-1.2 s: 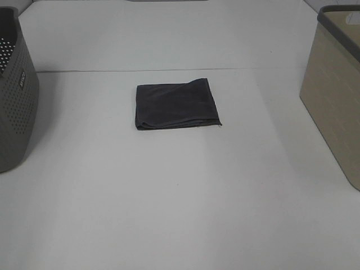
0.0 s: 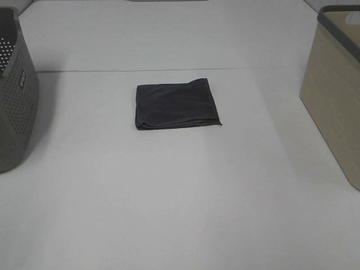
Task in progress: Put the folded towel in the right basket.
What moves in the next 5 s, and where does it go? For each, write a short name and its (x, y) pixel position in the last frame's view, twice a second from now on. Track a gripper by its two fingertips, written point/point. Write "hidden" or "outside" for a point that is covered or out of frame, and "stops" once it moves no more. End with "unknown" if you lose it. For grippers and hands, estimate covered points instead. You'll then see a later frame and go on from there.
black robot gripper: outside outside outside outside outside outside outside (205, 56)/(251, 67) (200, 69)/(242, 78) (191, 87)/(227, 95) (185, 88)/(217, 99)

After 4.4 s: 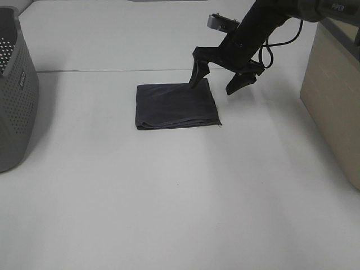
folded dark grey towel: (177, 105) (177, 105) (174, 105) (151, 111) (197, 79) (289, 10) hidden hidden hidden hidden hidden
black robot gripper: (192, 87)/(229, 94) (186, 88)/(219, 98) (179, 90)/(207, 102) (167, 104)/(180, 105) outside outside outside outside outside outside outside

